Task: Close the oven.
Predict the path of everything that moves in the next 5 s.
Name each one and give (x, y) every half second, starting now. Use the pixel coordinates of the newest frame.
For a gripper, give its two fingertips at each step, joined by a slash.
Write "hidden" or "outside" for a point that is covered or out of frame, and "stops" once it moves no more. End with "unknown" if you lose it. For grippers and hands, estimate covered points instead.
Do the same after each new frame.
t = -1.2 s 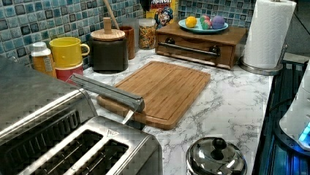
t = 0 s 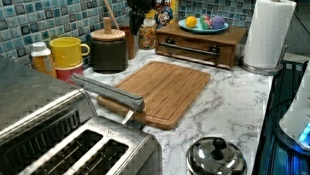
toaster oven door with metal handle: (100, 104) (100, 104) (100, 104) (100, 104) (100, 104) (100, 104) (100, 104) (99, 103) (95, 98) (86, 92) (72, 88)
black robot gripper: (132, 34)/(135, 35) (133, 58)/(136, 59) (129, 83)/(133, 85) (122, 83)/(125, 85) (113, 87)/(116, 89) (112, 90)/(116, 92) (111, 93)/(115, 95) (109, 94)/(113, 96) (102, 87)/(106, 89) (87, 80)/(92, 82) (67, 72)/(72, 73)

